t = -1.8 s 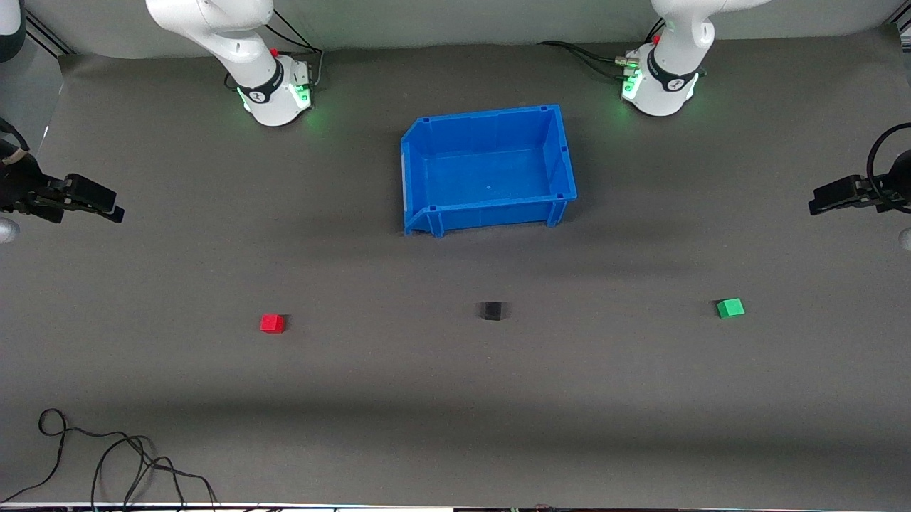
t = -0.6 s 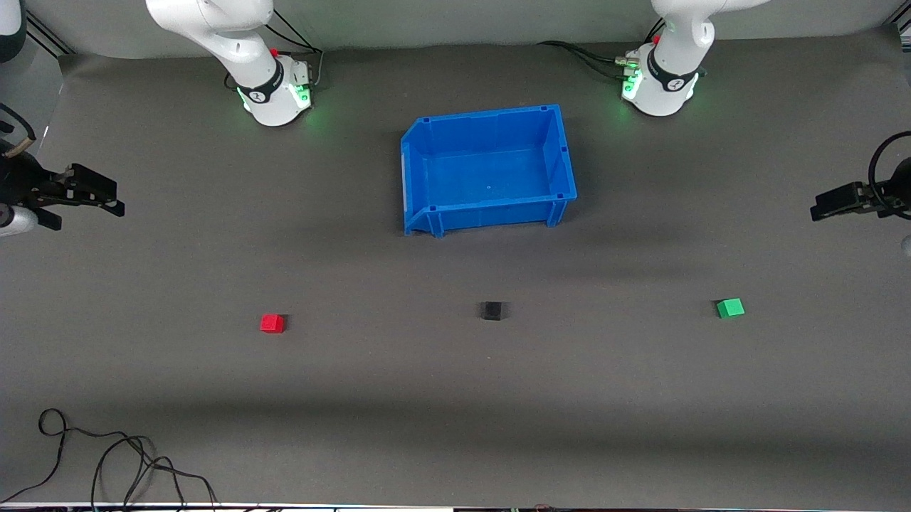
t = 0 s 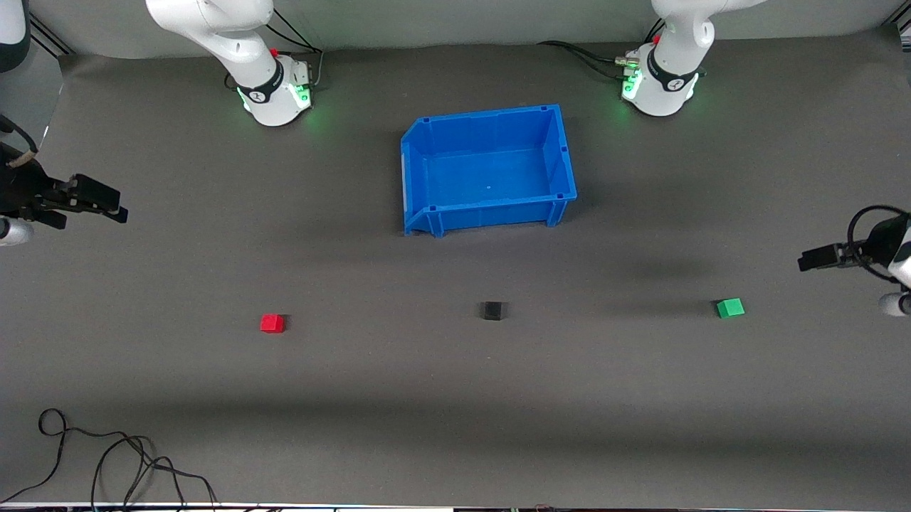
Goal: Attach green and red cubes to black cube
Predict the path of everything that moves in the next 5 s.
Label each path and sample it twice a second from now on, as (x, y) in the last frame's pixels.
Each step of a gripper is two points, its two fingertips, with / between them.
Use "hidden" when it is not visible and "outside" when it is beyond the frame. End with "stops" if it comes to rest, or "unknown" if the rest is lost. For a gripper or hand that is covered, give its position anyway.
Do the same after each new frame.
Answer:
red cube: (272, 323) (272, 323) (272, 323) (272, 323) (272, 323) (272, 323) (272, 323) (273, 325) (277, 326) (289, 326) (329, 323)
green cube: (730, 307) (730, 307) (730, 307) (729, 307) (728, 307) (727, 307) (727, 307) (727, 307) (725, 308) (685, 313) (628, 314)
robot's left gripper: (802, 266)/(855, 261) (776, 289)/(823, 285) (750, 306)/(792, 302) (737, 308)/(776, 303) (728, 314)/(765, 309) (721, 318)/(756, 313) (715, 317)/(750, 312) (719, 317)/(740, 314) (723, 317)/(738, 315) (688, 327)/(699, 317) (627, 328)/(633, 315)
robot's right gripper: (68, 223)/(124, 218) (92, 225)/(124, 256) (154, 252)/(165, 297) (203, 289)/(205, 331) (241, 296)/(239, 335) (264, 306)/(260, 343) (267, 310)/(264, 343) (270, 317)/(268, 337) (276, 319)/(274, 334) (280, 319)/(279, 335) (325, 316)/(324, 333)

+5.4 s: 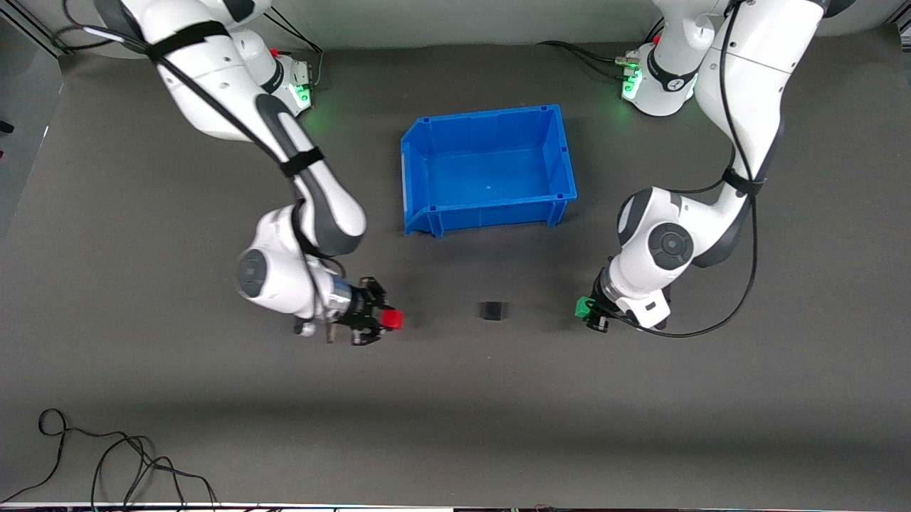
red cube: (391, 319) (435, 312) (457, 308) (466, 308) (474, 307) (479, 306) stops
green cube: (585, 307) (555, 314) (537, 316) (528, 315) (519, 313) stops
robot's left gripper: (587, 320)/(589, 305) (553, 326)/(553, 310) (536, 328)/(536, 312) (526, 328)/(526, 312) (520, 324)/(520, 309) (520, 324)/(520, 309) (520, 324)/(520, 309) (518, 329)/(521, 295) (525, 331)/(527, 295) (567, 333)/(574, 294) (664, 299)/(691, 260)
robot's right gripper: (392, 312)/(390, 328) (443, 304)/(440, 320) (464, 298)/(461, 313) (469, 303)/(466, 319) (478, 303)/(474, 318) (480, 300)/(477, 315) (480, 300)/(477, 315) (480, 300)/(478, 315) (478, 296)/(474, 327) (455, 301)/(452, 340) (378, 287)/(389, 330)

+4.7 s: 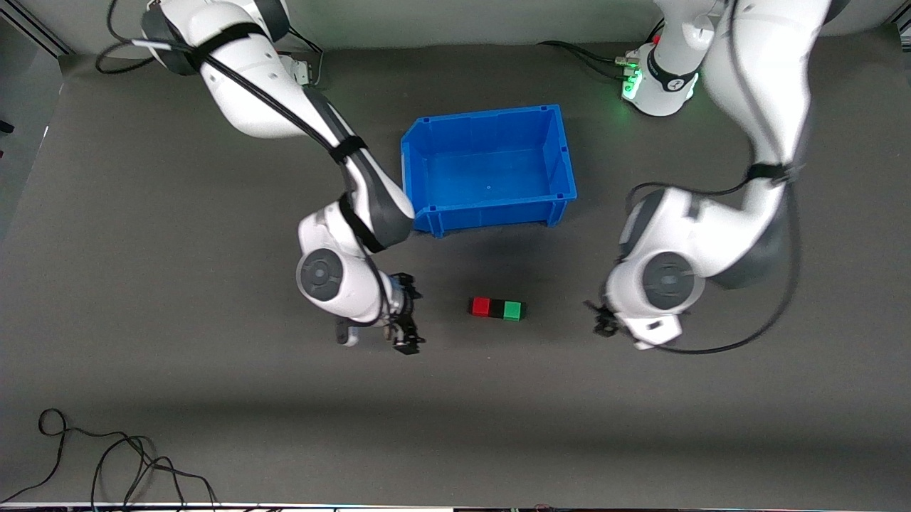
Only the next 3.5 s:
robot's left gripper: (604, 317)/(618, 276) (704, 279)/(742, 246) (768, 246)/(822, 229) (775, 216)/(831, 206) (775, 202)/(833, 195) (772, 202)/(831, 195) (772, 199)/(830, 192) (763, 204)/(821, 199)
robot's right gripper: (417, 299)/(419, 340) (330, 276)/(348, 317) (210, 236)/(245, 268) (98, 233)/(145, 246) (61, 232)/(116, 229) stops

